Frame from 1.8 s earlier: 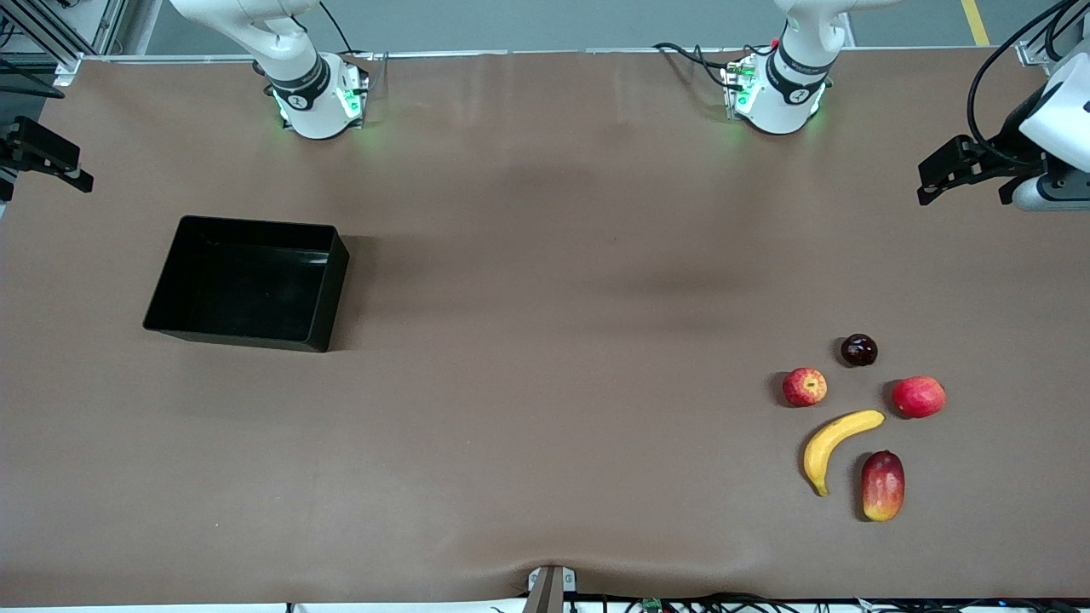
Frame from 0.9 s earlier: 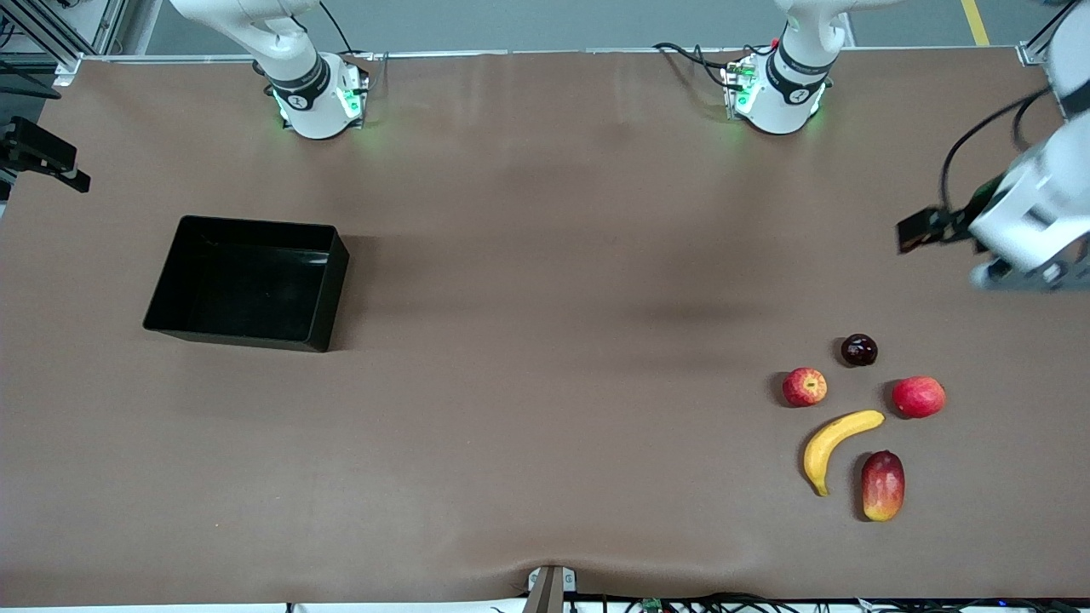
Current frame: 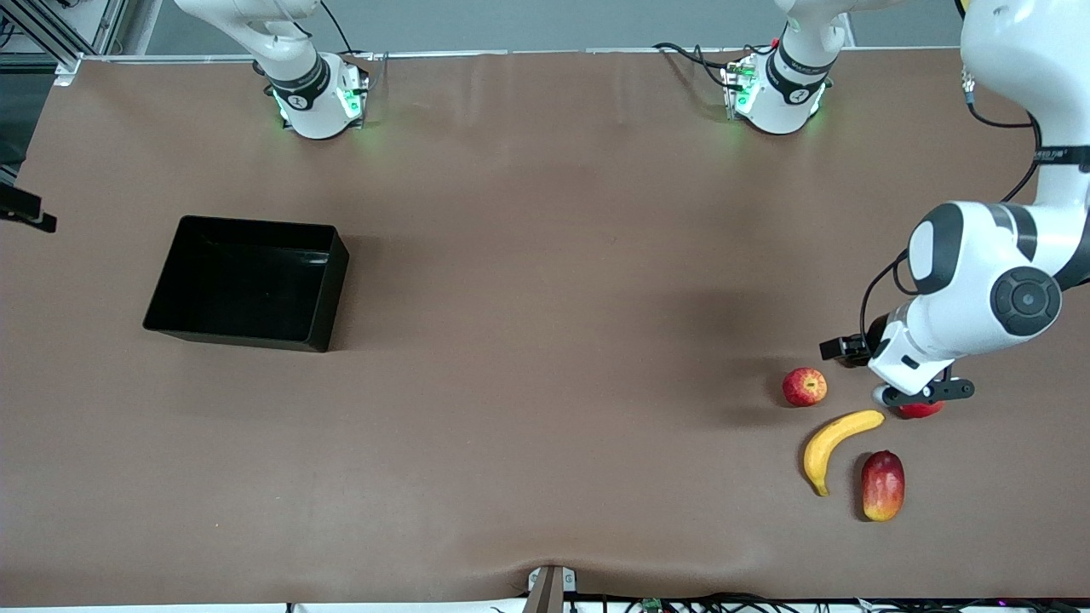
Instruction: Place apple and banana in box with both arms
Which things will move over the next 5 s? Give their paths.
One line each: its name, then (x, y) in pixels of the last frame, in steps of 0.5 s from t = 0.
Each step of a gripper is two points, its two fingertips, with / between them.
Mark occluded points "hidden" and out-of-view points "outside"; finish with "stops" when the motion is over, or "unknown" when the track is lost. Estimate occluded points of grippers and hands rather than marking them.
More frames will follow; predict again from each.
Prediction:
black box: (247, 283) (247, 283) (247, 283) (247, 283) (251, 269) (290, 264) (387, 265) (501, 268) (561, 284) (574, 291) (574, 291)
red-yellow apple: (804, 387) (804, 387) (804, 387) (803, 389) (823, 376) (844, 360) (864, 351) (878, 350) (859, 346) (794, 321) hidden
robot's left gripper: (827, 356)/(878, 350) (803, 379)/(849, 374) (785, 389)/(830, 385) (785, 392)/(816, 390) (807, 385)/(842, 383) (820, 360)/(857, 358) (849, 354)/(888, 350) (857, 355)/(896, 351) (841, 349)/(879, 346) (777, 321)/(815, 321) (678, 286)/(714, 287)
robot's right gripper: outside/(51, 227) (34, 286)/(87, 282) (102, 293)/(143, 291) (155, 281)/(175, 281) (170, 277)/(172, 277) (184, 270)/(186, 270) (304, 275)/(306, 275) (414, 281)/(417, 281) (479, 291)/(482, 290) (468, 305)/(488, 303) (289, 321)/(339, 325)

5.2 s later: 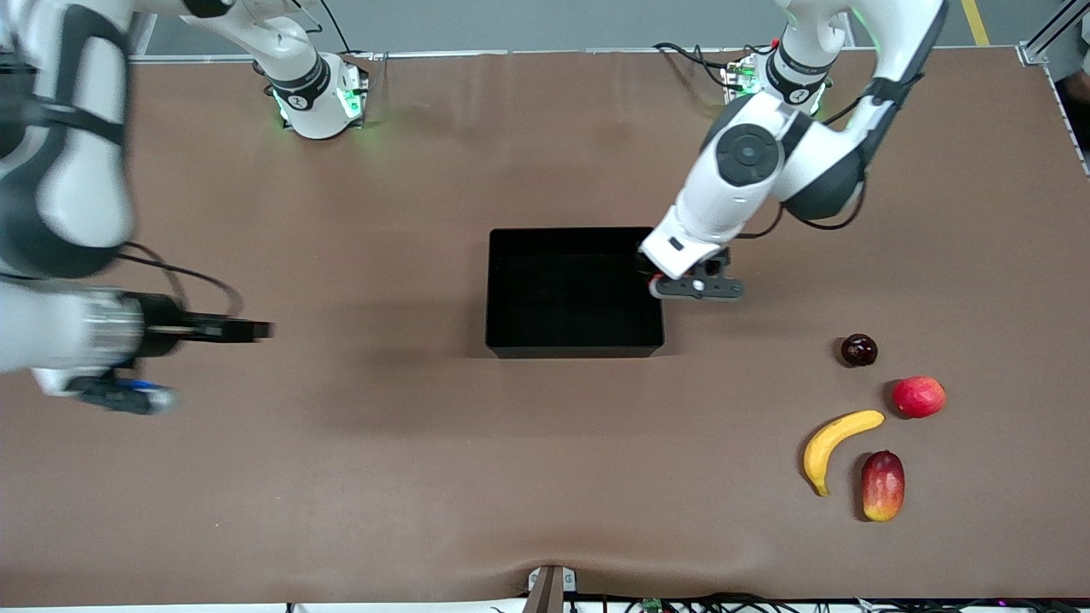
robot's left gripper: (650, 277)/(685, 278) (609, 273)/(643, 272) (589, 277)/(621, 274) (585, 279)/(617, 276) (588, 276)/(618, 274) (590, 279)/(623, 274) (615, 290)/(664, 278) (722, 340)/(778, 338) (790, 388)/(843, 404) (814, 412)/(857, 442) (823, 430)/(843, 446)
robot's right gripper: (224, 322)/(272, 329) (25, 260)/(90, 261) outside/(59, 201) outside/(65, 203) outside/(68, 199) (5, 197)/(76, 192) (18, 196)/(90, 188) (9, 194)/(82, 188) (23, 196)/(95, 187) (23, 185)/(94, 186) (21, 183)/(92, 185)

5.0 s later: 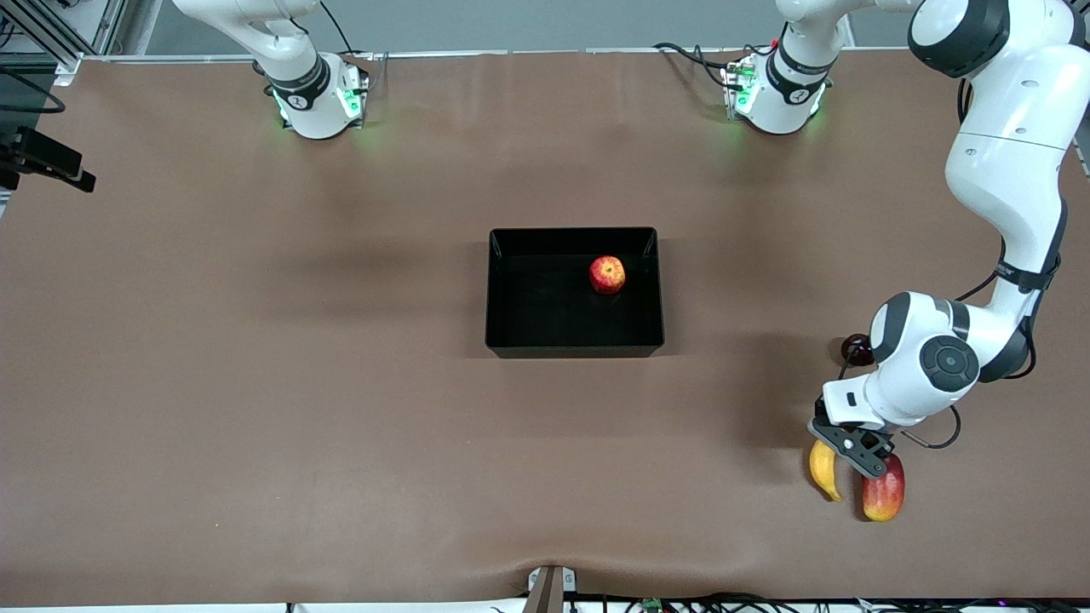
yellow banana: (835, 448) (799, 447) (725, 395) (636, 342) (578, 293) (553, 288) stops
robot's left gripper: (824, 432)/(841, 446) (788, 428)/(803, 442) (713, 376)/(730, 386) (618, 330)/(637, 334) (555, 283)/(573, 285) (534, 283)/(551, 284) (532, 286)/(548, 287) (528, 287)/(548, 290) (523, 309)/(570, 309) (626, 337)/(682, 326) (765, 338)/(833, 325)

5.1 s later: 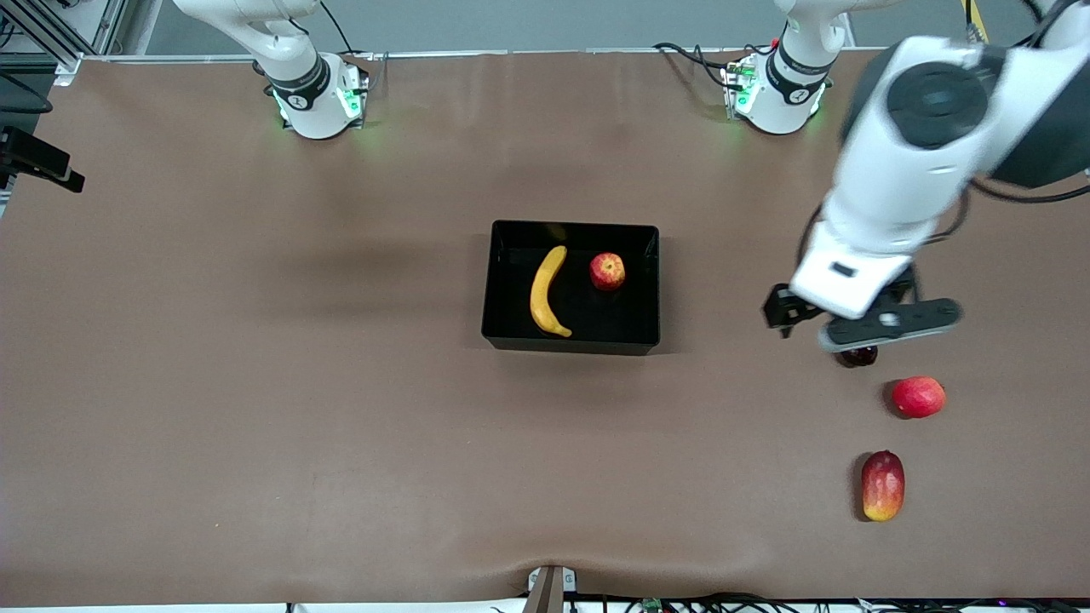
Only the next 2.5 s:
robot's left gripper: (784, 332)/(853, 320) (886, 254)/(962, 248) (921, 190)/(995, 184) (915, 186)/(987, 182) (917, 185)/(991, 181) (934, 184)/(1009, 179)

